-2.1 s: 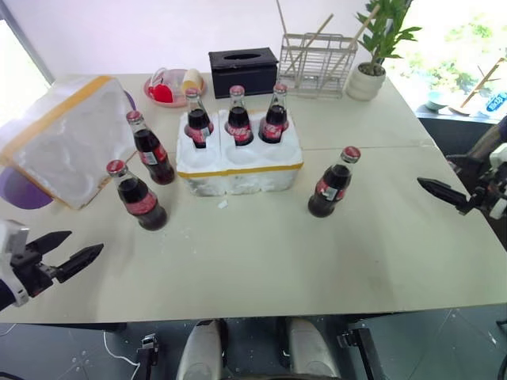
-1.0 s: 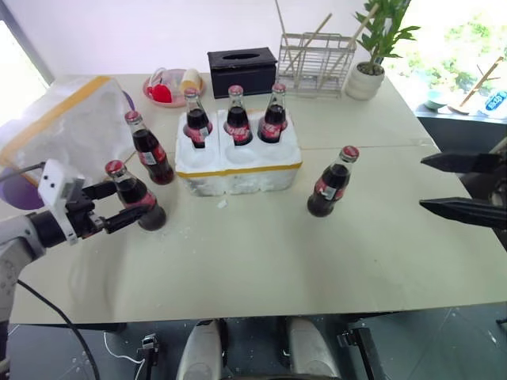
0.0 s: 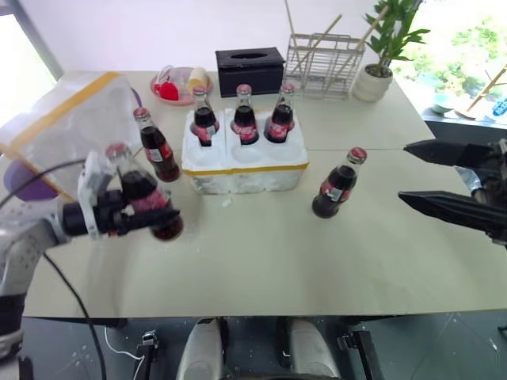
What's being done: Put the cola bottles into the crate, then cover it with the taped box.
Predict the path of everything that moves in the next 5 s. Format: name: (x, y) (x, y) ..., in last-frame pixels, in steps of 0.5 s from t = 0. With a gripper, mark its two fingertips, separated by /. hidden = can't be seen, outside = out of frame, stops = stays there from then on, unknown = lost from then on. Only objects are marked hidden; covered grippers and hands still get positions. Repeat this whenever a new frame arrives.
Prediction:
glass cola bottle: (147, 195) (218, 105) (247, 132) (246, 144) stops
glass cola bottle: (158, 148) (163, 146) (159, 147) (158, 148) (161, 146) (163, 148) (179, 137) (199, 124) (207, 146) (210, 146) (205, 147)
left gripper: (181, 212)/(158, 192) (255, 121)/(233, 109) (252, 145)/(231, 129) (201, 153)/(177, 133) (174, 153)/(148, 142) (183, 149)/(162, 139) (200, 142)/(182, 129) (221, 133)/(203, 117) (229, 161)/(211, 140) (232, 185)/(223, 150) (250, 194)/(237, 160)
right gripper: (398, 194)/(403, 148) (388, 193)/(399, 153) (382, 192)/(397, 158) (373, 188)/(389, 155) (362, 182)/(375, 150) (363, 182)/(378, 152) (367, 180)/(385, 151) (368, 182)/(388, 155) (365, 196)/(388, 173) (351, 201)/(377, 187) (315, 190)/(339, 175)

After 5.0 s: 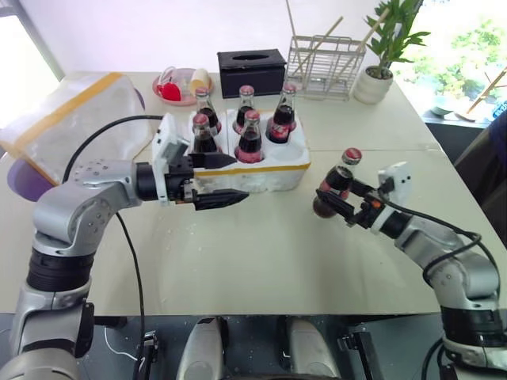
glass cola bottle: (205, 147) (199, 148) (199, 147) (202, 146) (201, 146) (193, 146) (196, 146) stops
glass cola bottle: (336, 185) (346, 146) (302, 96) (291, 122) (295, 134) (280, 142) (284, 139) stops
white foam box with yellow tape: (74, 138) (68, 139) (67, 139) (70, 137) (70, 137) (63, 139) (66, 136) (71, 133) (119, 96) (202, 33) (226, 71)
left gripper: (250, 194)/(237, 160) (246, 189)/(233, 156) (237, 180)/(220, 149) (228, 172)/(211, 143) (188, 172)/(168, 142) (91, 182)/(67, 151) outside (38, 185)/(20, 160) (86, 144)/(72, 127) (154, 79)/(145, 65) (169, 101)/(161, 89)
right gripper: (315, 190)/(339, 175) (322, 154)/(343, 142) (278, 106)/(299, 94) (271, 129)/(292, 116) (299, 129)/(321, 114) (345, 110)/(368, 89) (349, 116)/(367, 88) (358, 120)/(379, 94) (365, 135)/(389, 111) (370, 155)/(394, 134) (370, 151)/(396, 135)

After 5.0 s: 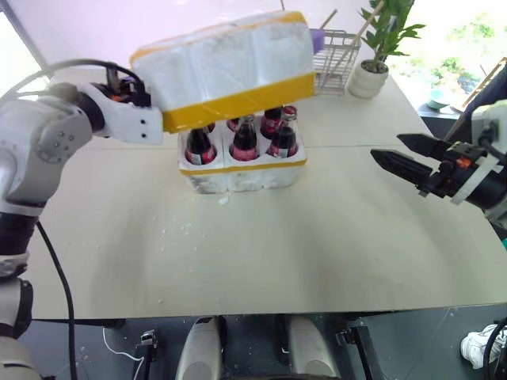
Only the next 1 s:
white foam box with yellow tape: (226, 71) (242, 101) (241, 115)
left gripper: (169, 101)/(161, 89) (178, 120)/(173, 107) (151, 170)/(138, 149)
right gripper: (370, 151)/(396, 135) (372, 148)/(399, 135) (370, 165)/(395, 146)

